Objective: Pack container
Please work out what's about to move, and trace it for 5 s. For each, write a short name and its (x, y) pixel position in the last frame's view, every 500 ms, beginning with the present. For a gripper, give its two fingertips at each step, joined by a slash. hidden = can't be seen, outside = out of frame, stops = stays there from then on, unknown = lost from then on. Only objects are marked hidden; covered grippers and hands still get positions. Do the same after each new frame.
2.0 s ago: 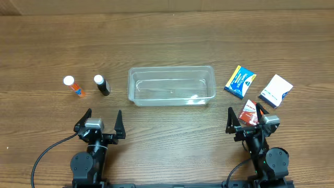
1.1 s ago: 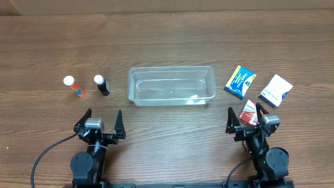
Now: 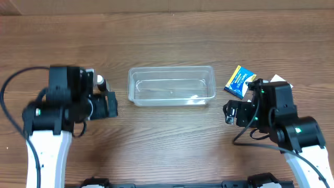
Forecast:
dark bottle with white cap: (102, 85) (102, 85) (103, 83) hidden hidden (139, 84) (139, 84) (139, 84) hidden hidden hidden
robot's left gripper: (86, 109)/(116, 104) (89, 84)/(114, 75) (100, 86)/(106, 84) (133, 72)/(141, 72) (138, 84)/(144, 84) (73, 74)/(107, 64) (58, 94)/(81, 79) (70, 88)/(76, 85) (117, 80)/(124, 78) (135, 98)/(143, 97) (123, 81)/(143, 78)

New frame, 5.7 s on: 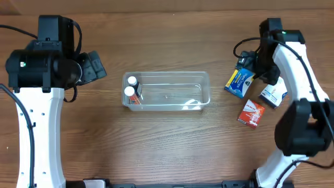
blue and yellow box: (240, 82) (240, 82) (239, 84) (230, 86) (196, 82) (190, 92) stops
white and navy box: (276, 91) (276, 91) (276, 91) (276, 91) (276, 91) (276, 91) (276, 91) (276, 91) (277, 80) (220, 70) (168, 90)
robot's right gripper: (240, 72)/(264, 81) (234, 77)/(256, 85) (228, 81)/(248, 87) (231, 77)/(250, 81) (186, 89)/(205, 86) (188, 80)/(215, 79) (278, 77)/(301, 92) (266, 86)/(287, 98) (266, 83)/(282, 93) (178, 77)/(200, 75) (160, 94)/(179, 93)

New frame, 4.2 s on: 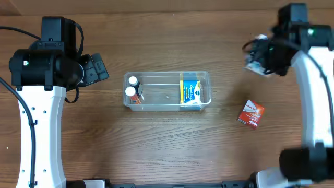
white and navy box: (260, 55) (194, 80) (168, 91) stops
red and white box: (251, 114) (251, 114) (251, 114) (251, 114) (251, 114) (251, 114) (252, 115) (218, 67) (191, 90) stops
robot's left gripper: (70, 84)/(101, 71) (70, 84)/(101, 71) (70, 85)/(101, 72) (70, 86)/(101, 73) (70, 86)/(101, 73) (70, 86)/(101, 73) (70, 86)/(101, 73) (70, 87)/(101, 74) (70, 88)/(101, 74) (77, 74)/(109, 66) (75, 114)/(110, 110)
robot's right gripper: (250, 61)/(271, 69) (158, 91)/(178, 88) (159, 97)/(182, 95) (230, 61)/(259, 74) (243, 105)/(266, 116) (241, 111)/(262, 120) (244, 114)/(262, 122) (207, 74)/(227, 73) (183, 93)/(201, 90) (216, 60)/(244, 63) (239, 106)/(268, 107)

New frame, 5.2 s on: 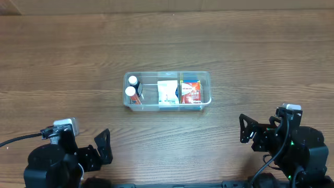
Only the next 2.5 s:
robot's left gripper: (75, 135)/(108, 129) (76, 144)/(108, 137) (76, 144)/(108, 137) (76, 144)/(108, 137) (76, 129)/(107, 125) (93, 110)/(121, 112)
robot's right gripper: (241, 117)/(270, 118) (241, 118)/(270, 116) (237, 108)/(266, 103) (234, 111)/(262, 106) stops

